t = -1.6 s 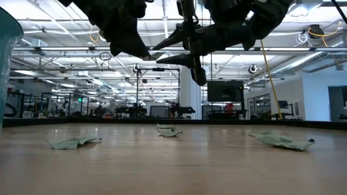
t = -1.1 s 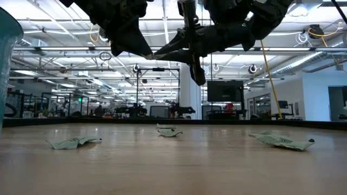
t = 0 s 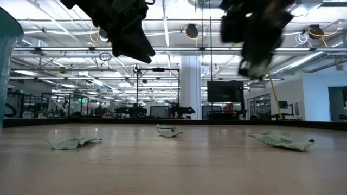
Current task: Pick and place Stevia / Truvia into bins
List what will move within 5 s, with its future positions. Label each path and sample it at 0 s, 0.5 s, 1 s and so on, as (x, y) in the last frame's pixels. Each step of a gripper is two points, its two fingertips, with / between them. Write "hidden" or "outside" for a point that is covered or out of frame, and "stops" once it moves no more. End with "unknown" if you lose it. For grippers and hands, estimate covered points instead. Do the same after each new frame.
green sweetener packet: (166, 127) (166, 127) (166, 127) (166, 127) (166, 127) (166, 127) (169, 119) (174, 106) (178, 93) (177, 80) (174, 66)
robot's left gripper: (151, 61)/(154, 55) (152, 64)/(155, 59) (152, 65)/(155, 60) (150, 68)/(154, 63) (148, 118)/(156, 115) (156, 121)/(163, 117) (154, 132)/(162, 129) (163, 123)/(163, 123) (173, 83)/(173, 83) (175, 75)/(175, 75) (172, 57)/(172, 57)
robot's right gripper: (251, 68)/(251, 69) outside outside (283, 64)/(277, 71) (206, 53)/(209, 58) (203, 50)/(206, 56) (202, 52)/(205, 57) (202, 53)/(205, 58) (187, 76)/(192, 82) (182, 74)/(187, 81) (169, 54)/(174, 62)

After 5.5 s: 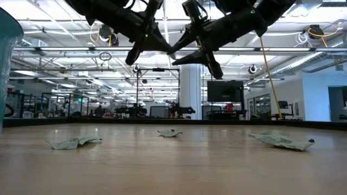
green sweetener packet: (172, 55) (165, 45) (166, 39) (177, 72) (187, 105) (196, 131) (196, 131) (195, 130) (212, 113) (264, 62) hidden
robot's left gripper: (173, 51)/(173, 51) (161, 38)/(161, 38) (160, 35)/(160, 35) (161, 33)/(161, 32) (159, 37)/(162, 30) (159, 37)/(162, 30) (159, 38)/(162, 31) (159, 39)/(162, 32) (159, 39)/(162, 32) (157, 41)/(161, 35) (157, 45)/(160, 39)
robot's right gripper: (170, 55)/(174, 63) (166, 47)/(170, 56) (163, 36)/(166, 45) (162, 34)/(165, 43) (163, 38)/(164, 39) (201, 91)/(204, 96) (208, 127)/(207, 128) (206, 145)/(206, 144) (210, 117)/(210, 118) (346, 54)/(344, 55) outside

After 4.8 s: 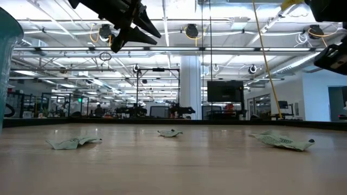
green sweetener packet: (282, 141) (282, 141) (282, 141) (282, 141) (284, 141) (292, 115) (301, 81) hidden hidden hidden hidden
robot's left gripper: (157, 43)/(161, 37) (158, 44)/(161, 38) (158, 42)/(161, 36) (158, 43)/(161, 36) (158, 43)/(161, 36) (156, 46)/(159, 40) (155, 48)/(158, 42) (154, 50)/(157, 45) (153, 51)/(157, 46) (130, 60)/(132, 54) (91, 96)/(89, 87)
robot's right gripper: outside (312, 70)/(299, 76) (264, 92)/(251, 95) (269, 127)/(255, 130) (283, 142)/(268, 144) (280, 144)/(273, 145) (292, 80)/(292, 80) outside outside (215, 70)/(215, 75) (194, 73)/(195, 77)

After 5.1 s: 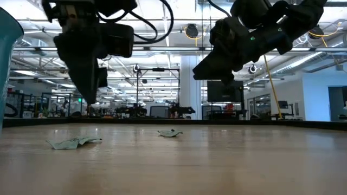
green sweetener packet: (73, 143) (74, 143) (75, 141) (87, 130) (125, 106) (146, 91) (151, 92) (154, 96) (157, 101) (230, 68) (328, 64)
teal plastic bin: (5, 65) (4, 63) (2, 60) stops
robot's left gripper: (92, 101)/(88, 91) (99, 130)/(87, 117) (85, 147)/(74, 147) (84, 145)/(82, 146) (131, 103)/(130, 103) (151, 87)/(151, 86) (149, 86)/(149, 86) (149, 87)/(149, 85) (149, 87)/(152, 86) (154, 85)/(158, 83) (158, 83)/(162, 81)
robot's right gripper: (195, 72)/(196, 77) (197, 74)/(197, 79) (198, 76)/(198, 81) (198, 75)/(198, 80) (190, 79)/(193, 87) (147, 83)/(151, 96) (146, 84)/(150, 94) (150, 95)/(151, 98) (159, 106)/(159, 106) (230, 72)/(230, 73) outside

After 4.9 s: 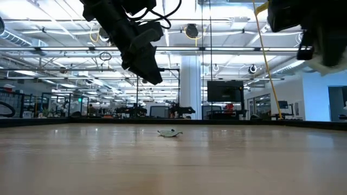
green sweetener packet: (170, 133) (170, 133) (170, 133) (170, 133) (171, 125) (174, 106) (176, 86) (175, 85) (178, 82) (180, 84) (187, 89)
robot's left gripper: (157, 83)/(161, 81) (159, 82)/(164, 79) (160, 84)/(164, 79) (161, 124)/(163, 120) (160, 135)/(161, 133) (160, 129)/(160, 129) (172, 86)/(172, 86) (170, 82)/(171, 82) (175, 79)/(176, 78) stops
robot's right gripper: (328, 65)/(328, 66) outside outside (240, 42)/(239, 51) (226, 47)/(227, 55) (219, 53)/(221, 60) (193, 72)/(196, 80) (177, 83)/(181, 91) (175, 79)/(178, 86) (178, 85)/(179, 85) (185, 94)/(185, 94)

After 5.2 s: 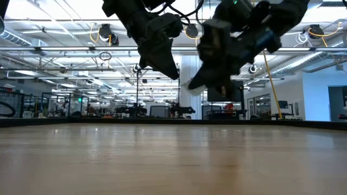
robot's left gripper: (176, 78)/(177, 77) (176, 77)/(177, 77) (178, 76)/(179, 75) (130, 45)/(130, 43) (89, 8)/(89, 6) outside (60, 6)/(59, 4) (81, 18)/(79, 16) (86, 43)/(84, 41) (86, 54)/(85, 52) (86, 54)/(85, 52)
robot's right gripper: (192, 90)/(192, 90) (327, 64)/(327, 64) outside outside outside outside outside (298, 2)/(290, 9) stops

